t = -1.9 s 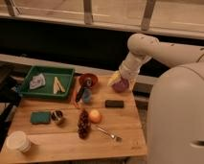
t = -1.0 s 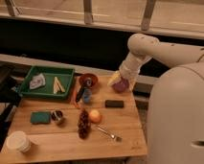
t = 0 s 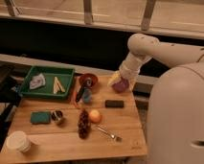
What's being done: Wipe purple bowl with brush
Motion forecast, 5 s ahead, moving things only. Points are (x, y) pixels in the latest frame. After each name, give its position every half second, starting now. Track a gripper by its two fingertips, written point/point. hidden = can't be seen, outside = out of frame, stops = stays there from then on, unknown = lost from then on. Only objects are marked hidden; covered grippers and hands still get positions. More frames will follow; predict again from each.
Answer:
small blue cup: (86, 96) (86, 96) (86, 96) (86, 96) (86, 96) (86, 96) (86, 96) (86, 96) (85, 97) (82, 97) (82, 97)
robot's right gripper: (111, 84)/(131, 88) (111, 84)/(131, 87) (96, 82)/(116, 83) (77, 75)/(97, 76) (75, 75)/(96, 76) (75, 81)/(94, 82) (75, 82)/(93, 85) (76, 83)/(94, 85) (75, 84)/(92, 87) (77, 88)/(86, 89) (83, 87)/(84, 87)

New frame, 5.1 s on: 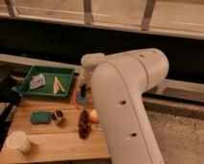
black-handled brush: (84, 87) (88, 83) (100, 81) (113, 81) (117, 85) (117, 87) (122, 87) (118, 84) (120, 88) (118, 85) (117, 84)
robot's right gripper: (83, 86)/(85, 86) (88, 81)/(89, 81) (99, 77)/(100, 78) (112, 76)/(113, 77) (117, 82)/(118, 83) (116, 84)/(117, 85) (122, 84)/(122, 85) (118, 82)/(119, 82) (119, 85)/(120, 86) (122, 82)/(123, 83) (116, 81)/(117, 82)

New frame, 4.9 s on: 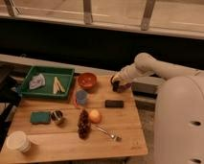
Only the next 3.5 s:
black-handled brush: (117, 84) (118, 86) (117, 84) (119, 85) (121, 86) (120, 87) stops
robot's right gripper: (117, 80)/(118, 81) (117, 84)/(118, 85) (117, 81)/(117, 81) (113, 85)/(114, 85) (120, 86)/(121, 86) (116, 82)/(117, 82) (114, 85)/(115, 85) (118, 84)/(119, 84)

